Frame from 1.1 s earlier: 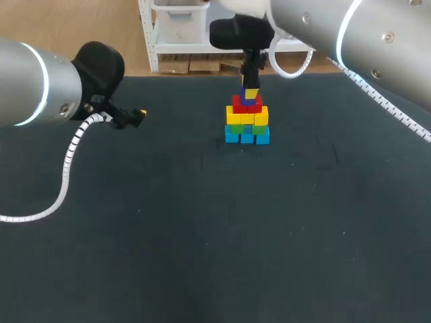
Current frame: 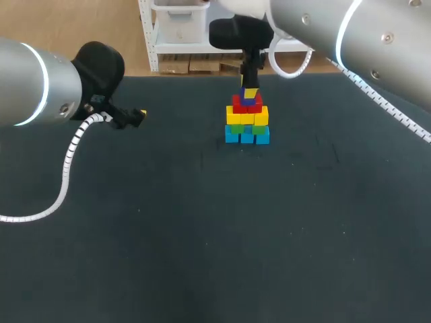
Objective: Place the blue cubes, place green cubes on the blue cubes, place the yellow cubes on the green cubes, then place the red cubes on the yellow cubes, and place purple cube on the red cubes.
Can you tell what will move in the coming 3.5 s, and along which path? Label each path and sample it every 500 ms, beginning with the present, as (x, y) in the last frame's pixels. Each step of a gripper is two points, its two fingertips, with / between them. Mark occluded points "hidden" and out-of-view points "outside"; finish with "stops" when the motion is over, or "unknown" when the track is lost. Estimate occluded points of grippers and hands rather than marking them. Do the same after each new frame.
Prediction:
right gripper: (250, 96)/(246, 86) (250, 96)/(246, 86) (250, 96)/(246, 85) (249, 95)/(246, 84) (250, 97)/(245, 81) (263, 91)/(259, 72) (279, 82)/(276, 61) (289, 77)/(286, 55)

